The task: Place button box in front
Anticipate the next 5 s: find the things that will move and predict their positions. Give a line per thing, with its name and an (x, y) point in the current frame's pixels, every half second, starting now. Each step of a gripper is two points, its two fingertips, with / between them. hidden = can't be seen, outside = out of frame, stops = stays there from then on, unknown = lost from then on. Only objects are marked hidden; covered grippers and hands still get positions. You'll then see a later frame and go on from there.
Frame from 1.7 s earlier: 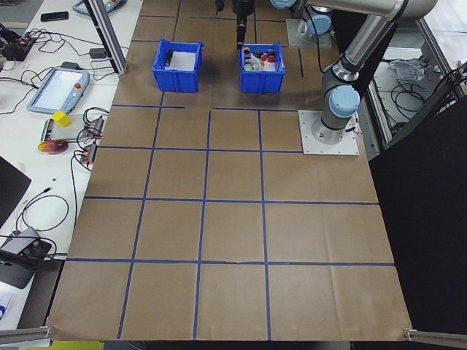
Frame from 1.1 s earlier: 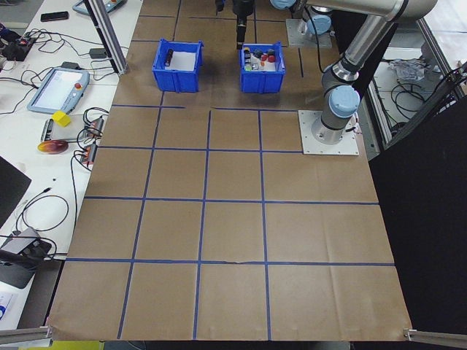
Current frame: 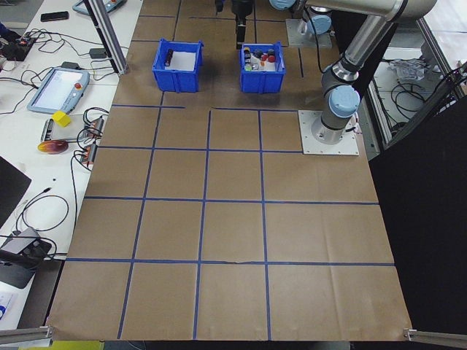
blue bin with white liner: (177, 66) (177, 66) (177, 66) (177, 66) (177, 66) (177, 66) (177, 66) (178, 66) (176, 62) (170, 49) (170, 18)
left gripper: (219, 12)/(219, 6) (221, 14)/(212, 7) (222, 16)/(205, 8) (204, 17)/(187, 12) (206, 34)/(188, 30) (209, 51)/(191, 49) (210, 61)/(192, 60) (206, 62)/(194, 61) (200, 57)/(196, 57) (195, 44)/(192, 43) (193, 11)/(189, 11)
right gripper: (239, 50)/(239, 40) (241, 50)/(238, 37) (245, 50)/(237, 36) (258, 57)/(246, 44) (271, 57)/(256, 46) (284, 56)/(266, 49) (292, 57)/(273, 53) (296, 60)/(276, 58) (297, 63)/(276, 61) (294, 65)/(276, 63) (285, 63)/(278, 62)

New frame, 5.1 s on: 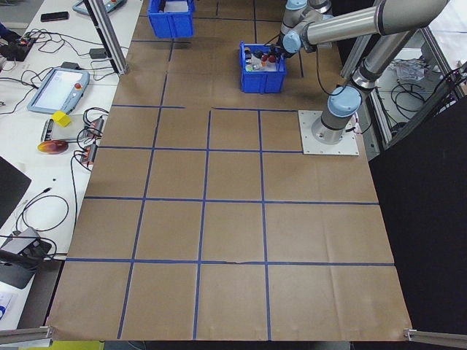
blue bin of buttons: (263, 68) (236, 66) (208, 63) (184, 61) (182, 61) stops
blue bin with white liner: (171, 12) (192, 5) (208, 0) (213, 0) (219, 0) (225, 0) (230, 3) (235, 14) (240, 26) (244, 36) (246, 45)
left gripper: (193, 5)/(189, 5) outside outside outside outside outside outside outside outside (266, 29)/(261, 29) (268, 37)/(261, 36)
right gripper: (283, 63)/(278, 62) (258, 60)/(253, 59) (230, 58)/(226, 57) (205, 56)/(201, 55) (204, 56)/(199, 56) (202, 57)/(197, 56) (203, 55)/(198, 54) (216, 49)/(207, 43) (229, 43)/(217, 33) (235, 42)/(224, 29) (235, 47)/(229, 34)

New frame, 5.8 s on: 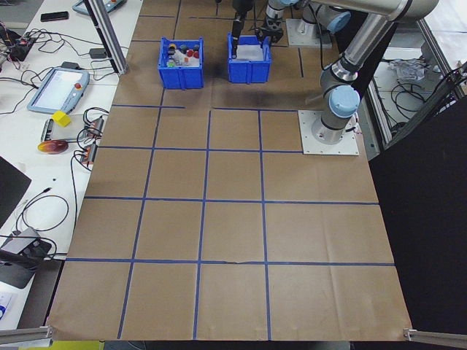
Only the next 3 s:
left gripper: (271, 49)/(261, 48) outside outside outside outside outside (219, 4)/(220, 0)

